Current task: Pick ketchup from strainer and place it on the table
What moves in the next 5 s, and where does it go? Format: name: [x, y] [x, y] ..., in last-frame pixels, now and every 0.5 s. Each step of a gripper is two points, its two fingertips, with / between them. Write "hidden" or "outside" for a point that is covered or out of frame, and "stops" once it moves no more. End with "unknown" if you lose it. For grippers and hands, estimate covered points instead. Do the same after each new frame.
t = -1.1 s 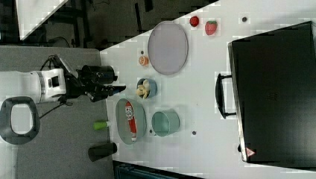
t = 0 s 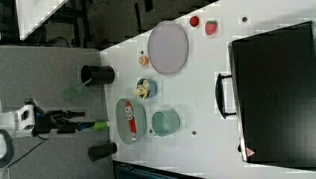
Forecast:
red ketchup bottle: [131, 120] [131, 120] [131, 120] [131, 120] [131, 120] [130, 119] [127, 116] [119, 109] [111, 102] [112, 95] [151, 89]
black robot gripper: [85, 114]/[95, 124] [92, 121]/[100, 126] [99, 127]/[106, 127] [111, 126]/[118, 126] [124, 124]/[130, 125] [128, 122]/[134, 122] [126, 118]/[132, 119] [117, 112]/[125, 113] [108, 105]/[119, 106] [108, 100]/[121, 101] [146, 96]/[159, 97]

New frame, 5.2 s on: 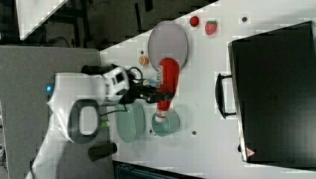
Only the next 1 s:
red ketchup bottle: [167, 87] [179, 94] [190, 100]
black robot gripper: [161, 94]/[174, 96] [174, 100]/[185, 103] [185, 106]/[196, 109]

